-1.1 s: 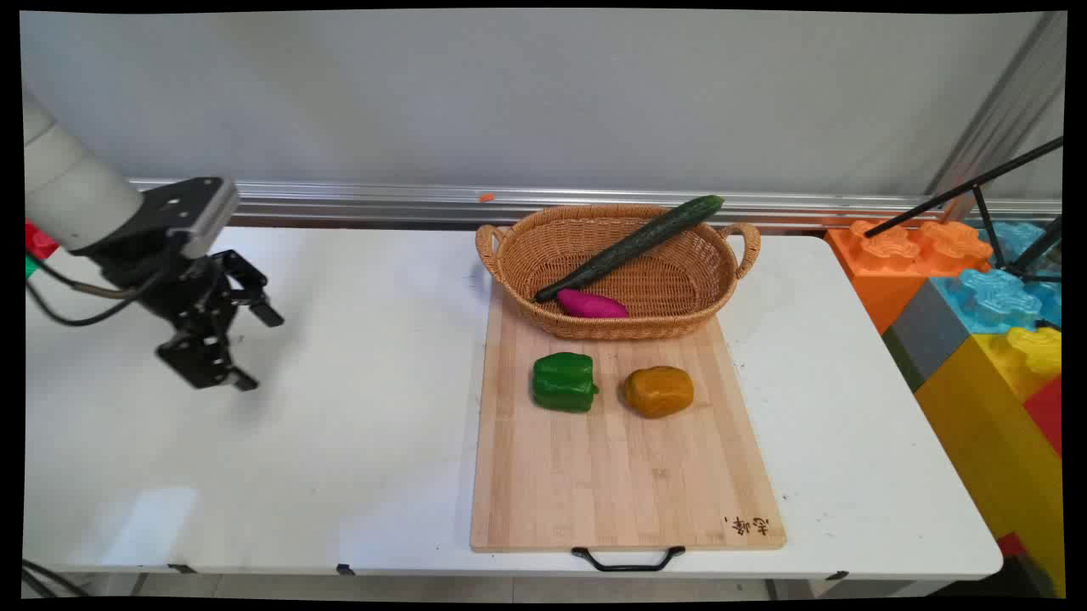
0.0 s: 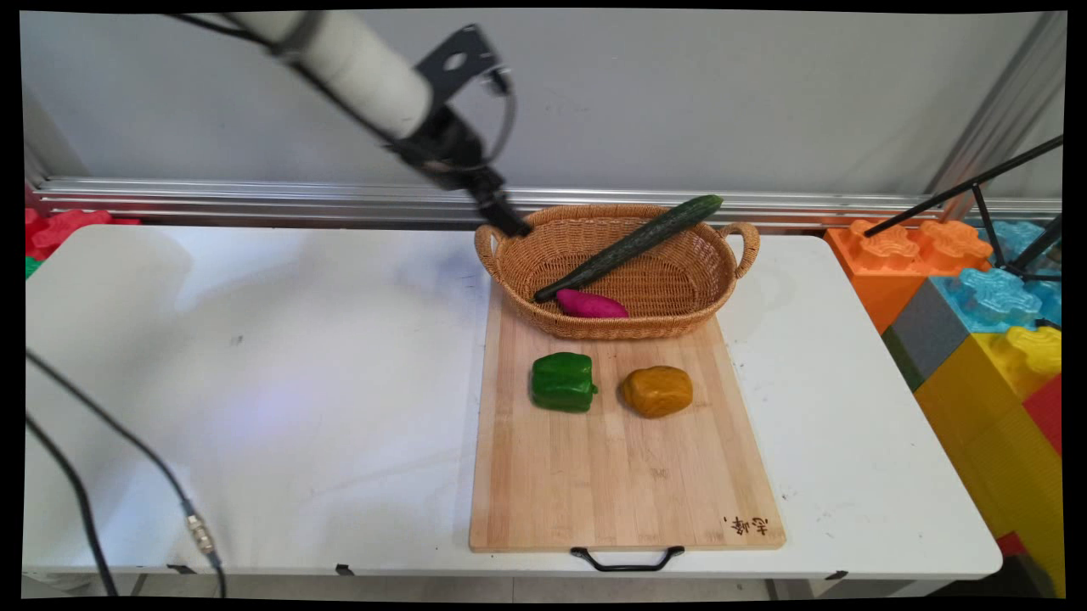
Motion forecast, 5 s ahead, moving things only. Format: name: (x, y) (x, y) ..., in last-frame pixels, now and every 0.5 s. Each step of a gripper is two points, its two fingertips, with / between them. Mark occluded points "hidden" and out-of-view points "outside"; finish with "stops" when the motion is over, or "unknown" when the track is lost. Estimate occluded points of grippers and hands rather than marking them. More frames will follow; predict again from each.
dark green cucumber: (632, 246) (632, 246) (632, 246) (634, 246) (641, 217) (656, 197) (674, 212) (670, 311) (640, 400) (634, 435) (628, 465)
robot gripper: (516, 236)/(528, 229) (608, 242)/(613, 233) (648, 260)/(635, 239) (651, 248)/(642, 236) (657, 221)/(649, 208) (673, 205)/(665, 190) (690, 225)/(683, 206) (675, 328)/(673, 305) (637, 421)/(639, 394) (624, 459)/(628, 427) (613, 492)/(618, 455)

